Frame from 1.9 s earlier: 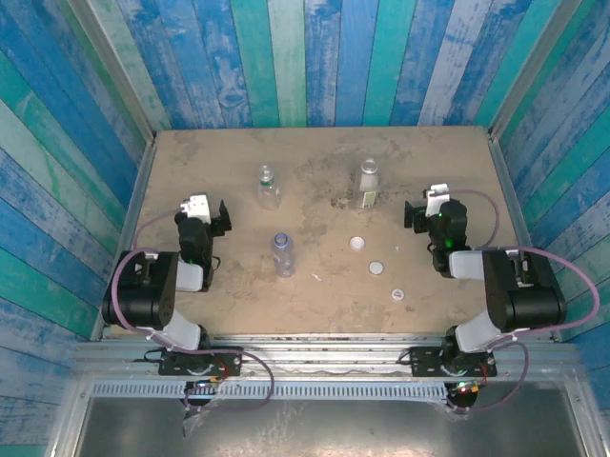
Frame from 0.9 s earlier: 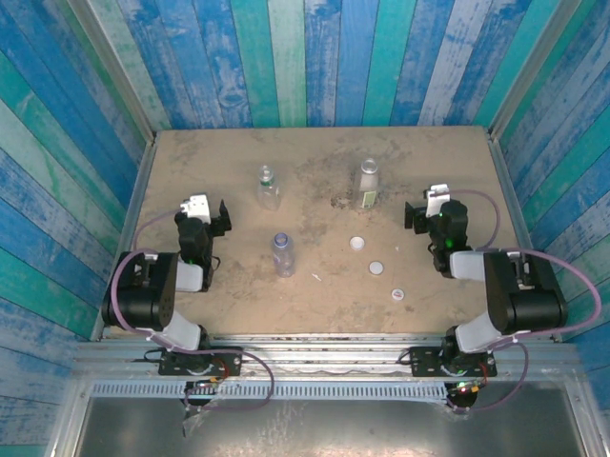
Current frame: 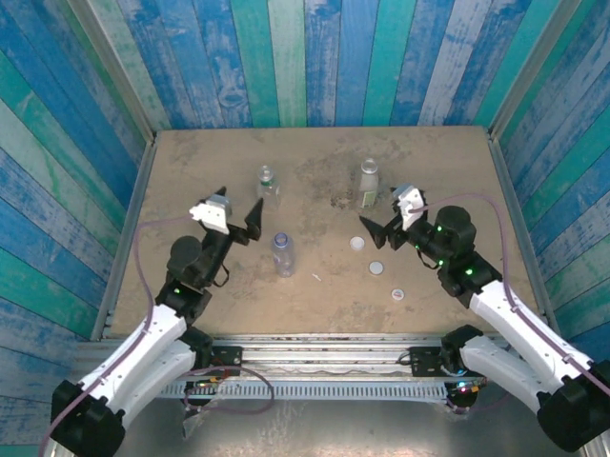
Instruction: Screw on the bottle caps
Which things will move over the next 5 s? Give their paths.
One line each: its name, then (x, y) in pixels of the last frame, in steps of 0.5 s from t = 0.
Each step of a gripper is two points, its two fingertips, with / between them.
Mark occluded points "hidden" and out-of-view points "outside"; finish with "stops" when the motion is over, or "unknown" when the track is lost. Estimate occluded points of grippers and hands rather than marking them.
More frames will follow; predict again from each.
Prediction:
clear bottle with purple label: (283, 255) (283, 255) (283, 255) (284, 256) (289, 254) (309, 248) (325, 249) stops
robot's left gripper: (226, 190)/(261, 200) (267, 230)/(292, 255) (273, 243)/(297, 265) (277, 242)/(297, 259) (280, 244)/(294, 255) (307, 235)/(318, 249) (328, 238)/(334, 254) stops
robot's right gripper: (363, 217)/(391, 192) (349, 231)/(373, 205) (347, 230)/(370, 204) (346, 229)/(369, 203) (346, 228)/(369, 203) (360, 222)/(389, 203) (371, 233)/(401, 224) (369, 267)/(399, 260) (388, 285)/(410, 284) (391, 289)/(408, 289) (390, 293)/(402, 293)

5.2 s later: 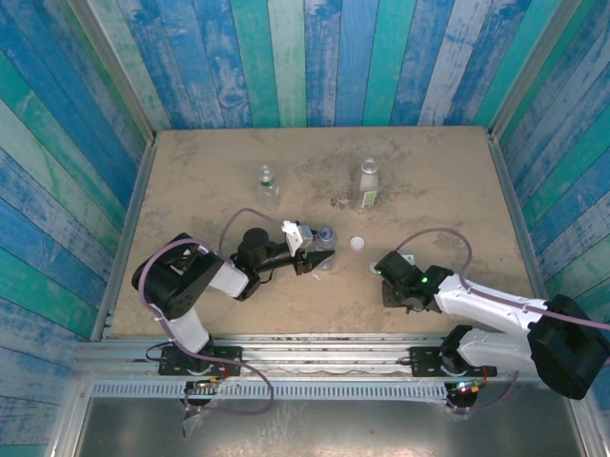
robot's right gripper: (390, 293)/(400, 293) (386, 288)/(396, 287) (365, 261)/(374, 259) (373, 247)/(383, 245) (370, 246)/(384, 243) (373, 245)/(382, 243) (374, 243)/(384, 241) (359, 230)/(369, 227) (329, 226)/(338, 220) (322, 235)/(330, 229) (318, 234)/(326, 228)

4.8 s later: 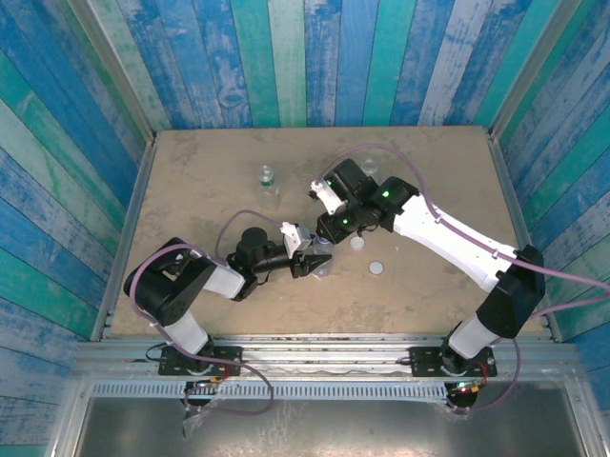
robot's right gripper: (318, 234)/(327, 228) (317, 236)/(327, 229) (317, 237)/(329, 228) (315, 232)/(333, 218) (323, 224)/(338, 215) (325, 227)/(338, 220) (322, 231)/(334, 223) (324, 228)/(330, 224) (326, 232)/(330, 230) (330, 238)/(337, 234) (323, 226)/(329, 223)

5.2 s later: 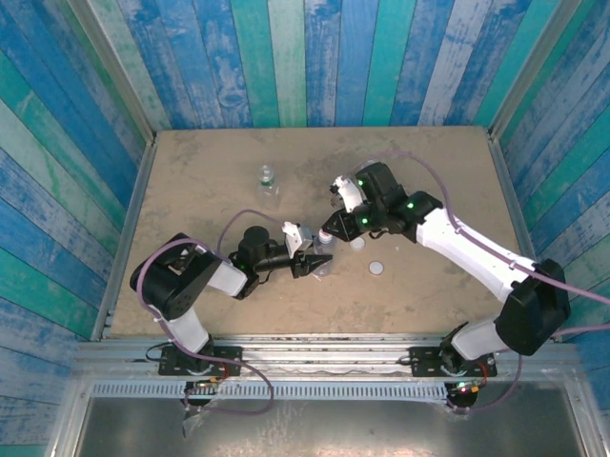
clear bottle with purple label: (323, 254) (323, 253) (323, 253) (324, 254) (324, 254) (323, 253) (323, 253) (323, 258) (323, 263) stops
white cap with pink logo: (325, 234) (325, 233) (325, 233) (327, 235) (326, 235) (326, 234) (324, 233) (327, 238) (328, 243) (326, 246) (325, 248)
robot's left gripper: (325, 243)/(331, 258) (325, 242)/(331, 257) (325, 242)/(331, 257) (326, 243)/(331, 258) (325, 243)/(331, 257) (325, 243)/(331, 257) (325, 242)/(330, 257) (326, 244)/(331, 259) (327, 257)/(328, 273) stops
robot's right gripper: (324, 230)/(328, 227) (331, 243)/(335, 240) (322, 225)/(327, 222) (329, 234)/(332, 232) (331, 231)/(336, 228) (327, 231)/(331, 229) (328, 234)/(332, 232) (329, 238)/(343, 222) (328, 247)/(329, 222) (325, 256)/(324, 239) (324, 253)/(323, 243)

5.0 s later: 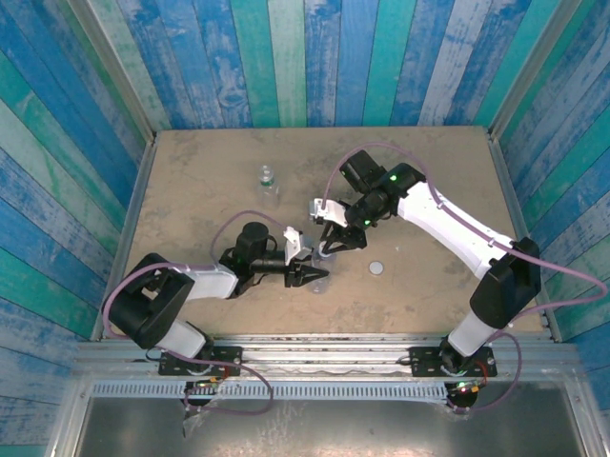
clear bottle with purple label: (321, 268) (320, 258) (321, 256) (325, 265) (324, 260) (323, 256) (322, 251) (322, 242) (325, 249) (323, 252) (323, 247)
white cap with pink logo: (325, 248) (322, 237) (321, 234) (322, 246) (322, 239) (322, 233) (322, 227) (322, 217) (330, 228) (329, 231) (329, 223)
robot's left gripper: (325, 258)/(328, 273) (322, 244)/(327, 257) (324, 240)/(329, 254) (330, 255)/(330, 272) (330, 257)/(330, 274) (330, 256)/(330, 273) (324, 236)/(330, 251) (321, 226)/(330, 244) (325, 230)/(333, 260) (331, 244)/(333, 263) (324, 228)/(331, 242)
robot's right gripper: (324, 253)/(323, 243) (316, 236)/(321, 229) (316, 242)/(328, 225) (317, 249)/(319, 231) (319, 254)/(319, 241) (320, 253)/(320, 243) (317, 231)/(322, 222) (316, 218)/(325, 212) (327, 228)/(330, 219) (325, 241)/(327, 230) (327, 218)/(334, 213)

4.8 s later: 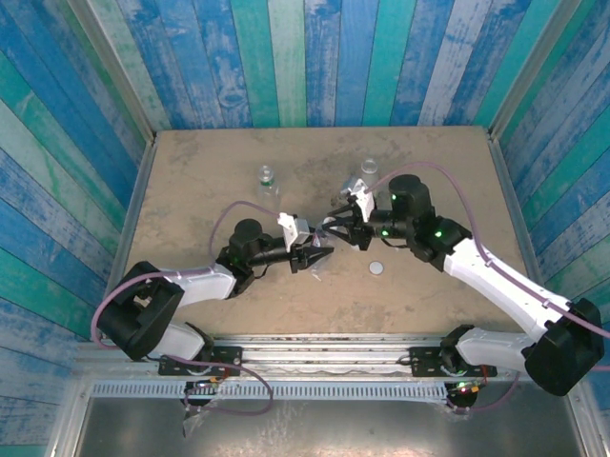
white cap with pink logo: (329, 224) (330, 222) (327, 224) (328, 227) (331, 236) (331, 243) (330, 244) (330, 243) (326, 235) (322, 227) (323, 227)
robot's left gripper: (328, 235)/(332, 249) (322, 223)/(334, 248) (326, 230)/(334, 252) (327, 233)/(333, 250) (326, 242)/(332, 260) (327, 246)/(330, 266) (327, 247)/(330, 267) (326, 246)/(330, 265) (320, 241)/(327, 259) (320, 232)/(327, 249) (323, 233)/(329, 250)
robot's right gripper: (325, 226)/(329, 218) (328, 217)/(336, 212) (322, 227)/(327, 218) (323, 230)/(328, 220) (333, 239)/(338, 216) (333, 251)/(334, 233) (331, 253)/(331, 238) (329, 249)/(330, 240) (325, 243)/(331, 236) (327, 243)/(339, 227) (315, 231)/(323, 220)

